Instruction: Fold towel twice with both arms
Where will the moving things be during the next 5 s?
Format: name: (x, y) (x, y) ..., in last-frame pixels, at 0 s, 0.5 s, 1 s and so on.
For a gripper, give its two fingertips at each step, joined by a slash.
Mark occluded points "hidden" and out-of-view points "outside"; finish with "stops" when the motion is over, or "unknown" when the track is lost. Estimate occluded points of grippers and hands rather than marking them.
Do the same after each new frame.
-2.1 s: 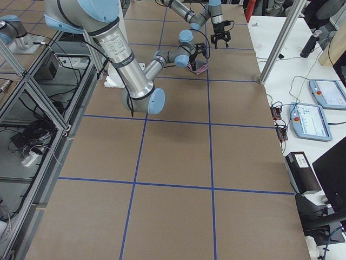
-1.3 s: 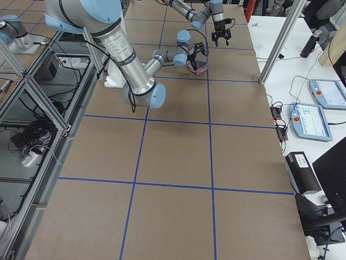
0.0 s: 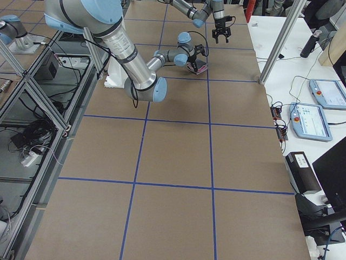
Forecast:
robot's right gripper: (194, 66)/(196, 71) (195, 67)/(196, 71) (195, 68)/(196, 70) (196, 69)/(196, 69) (196, 69)/(196, 69) (195, 68)/(197, 71) (195, 68)/(197, 72) (196, 69)/(196, 71) (197, 69)/(197, 69) (200, 69)/(200, 69) (201, 71)/(201, 71)

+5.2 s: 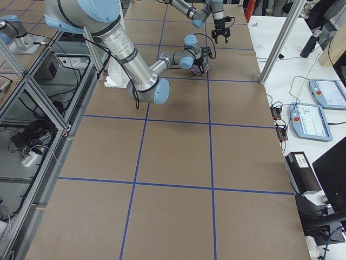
robot's left gripper: (216, 44)/(225, 43) (216, 44)/(225, 43) (216, 43)/(225, 42) (218, 33)/(226, 33) (220, 21)/(225, 22) (219, 4)/(221, 9) outside outside outside outside/(192, 0) outside/(192, 1)
robot's right gripper: (203, 71)/(203, 71) (206, 72)/(207, 72) (212, 73)/(214, 79) (219, 82)/(223, 92) (224, 97)/(230, 107) (222, 116)/(229, 127) (214, 137)/(219, 152) (216, 147)/(219, 163) (209, 156)/(210, 174) (199, 162)/(200, 181) (194, 168)/(193, 188)

